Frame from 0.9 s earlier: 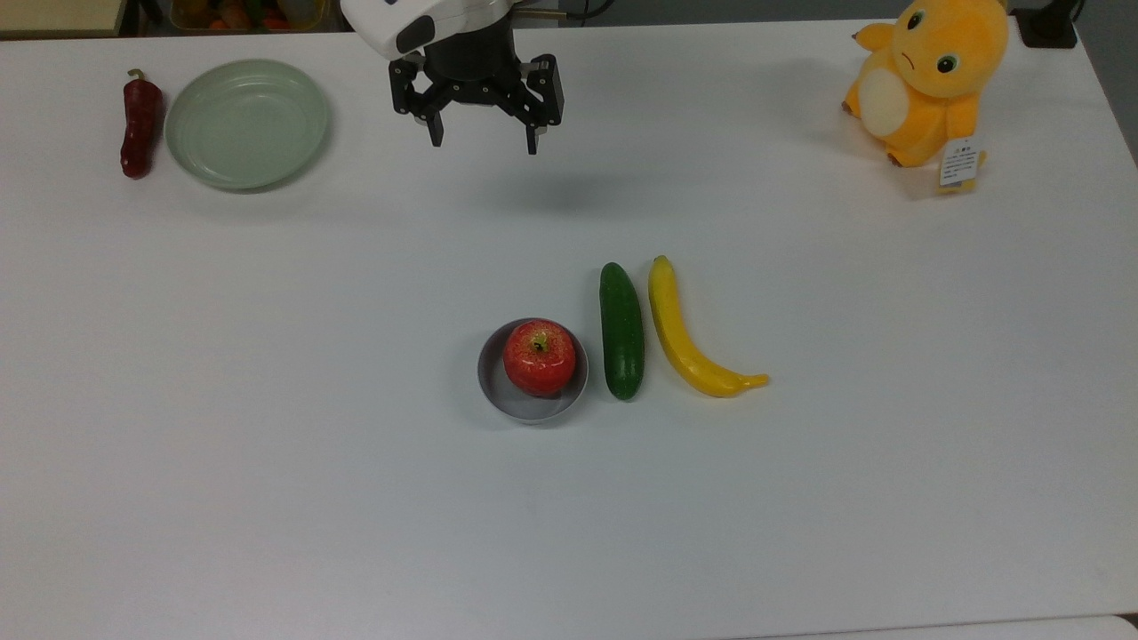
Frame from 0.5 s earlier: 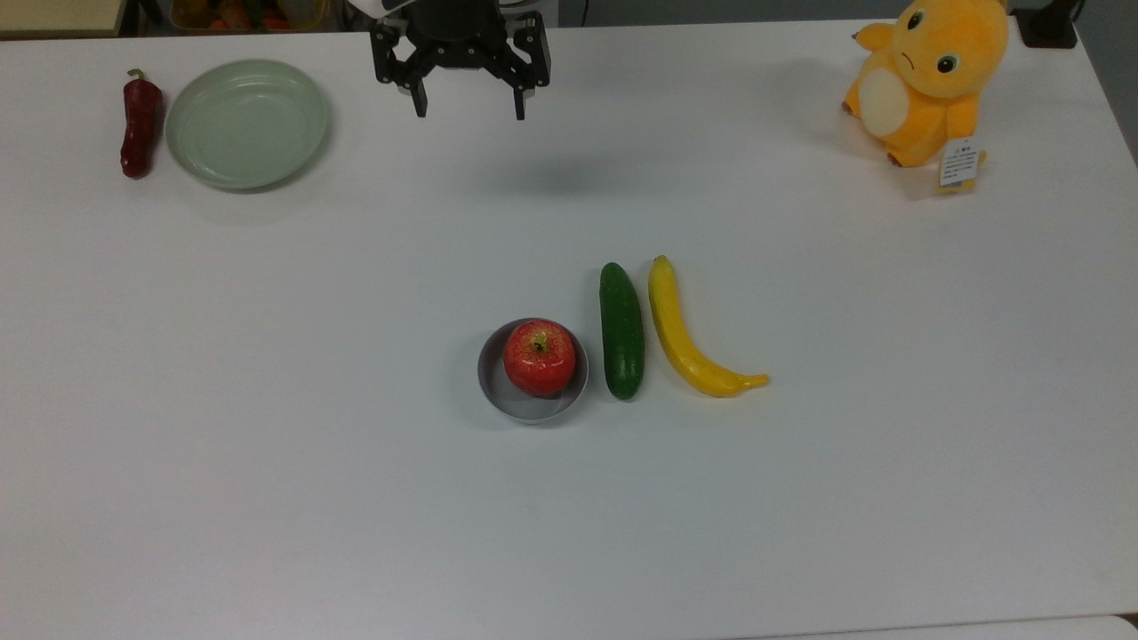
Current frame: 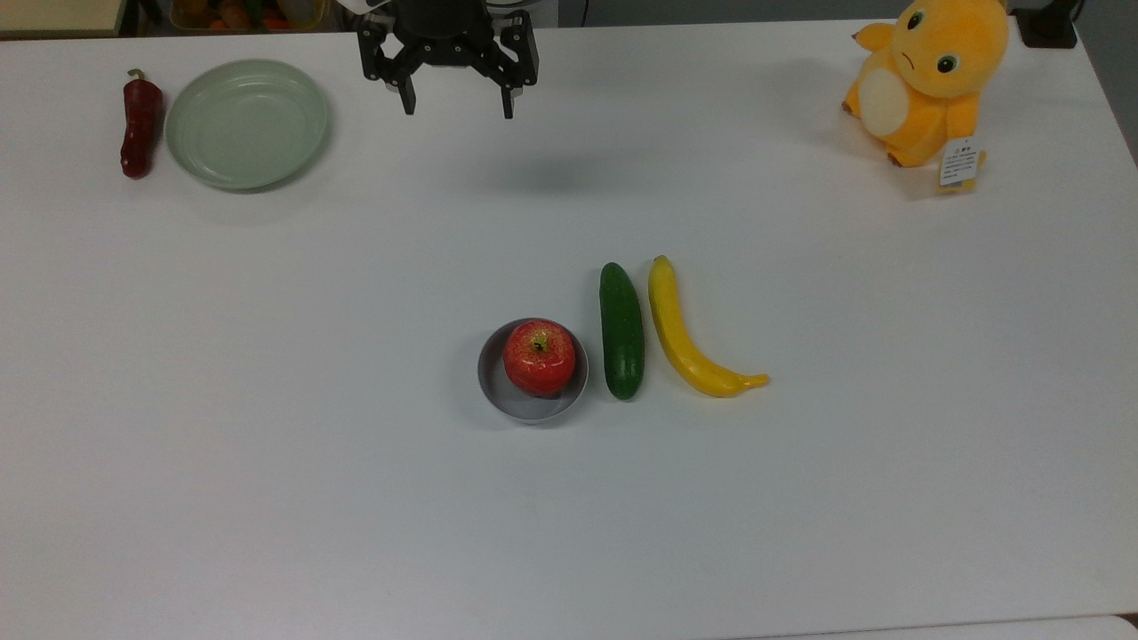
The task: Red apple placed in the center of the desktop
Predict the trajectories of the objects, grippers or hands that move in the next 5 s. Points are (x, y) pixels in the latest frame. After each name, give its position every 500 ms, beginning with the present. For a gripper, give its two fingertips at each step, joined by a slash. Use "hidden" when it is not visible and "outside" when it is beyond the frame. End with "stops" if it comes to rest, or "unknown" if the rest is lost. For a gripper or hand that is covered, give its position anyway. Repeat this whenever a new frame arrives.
red apple: (539, 357) (539, 357) (539, 357) (539, 357) (539, 357) (539, 357) (539, 358) (543, 360) (543, 361) (540, 363) (511, 337)
gripper: (416, 110)/(505, 113) (413, 113)/(502, 116) (415, 148)/(502, 154) (427, 229)/(514, 240) (474, 269)/(561, 281) (490, 311)/(574, 324) (514, 338)/(594, 353) (514, 342)/(594, 356) (508, 342)/(588, 357) (518, 349)/(574, 361) (482, 337)/(542, 353)

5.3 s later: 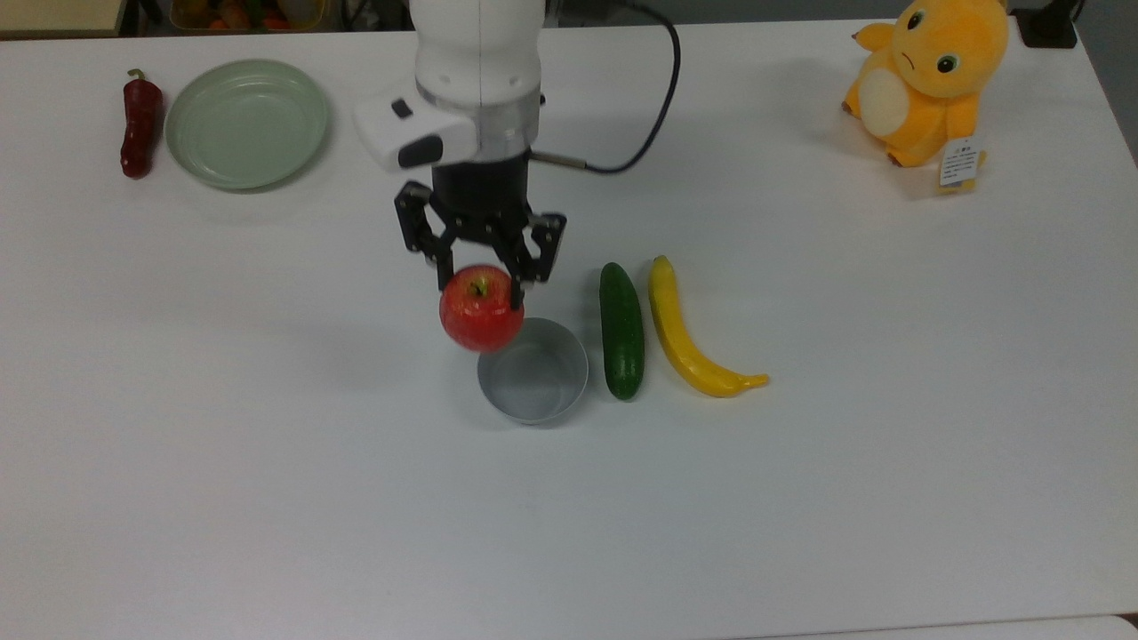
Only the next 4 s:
red apple: (482, 308) (482, 222) (486, 216) (490, 227) stops
gripper: (451, 290)/(514, 305) (453, 208)/(513, 215) (460, 210)/(516, 213) (464, 225)/(521, 227) (453, 221)/(531, 225) (443, 201)/(526, 210) (441, 156)/(528, 168) (439, 154)/(526, 164) (442, 149)/(529, 158)

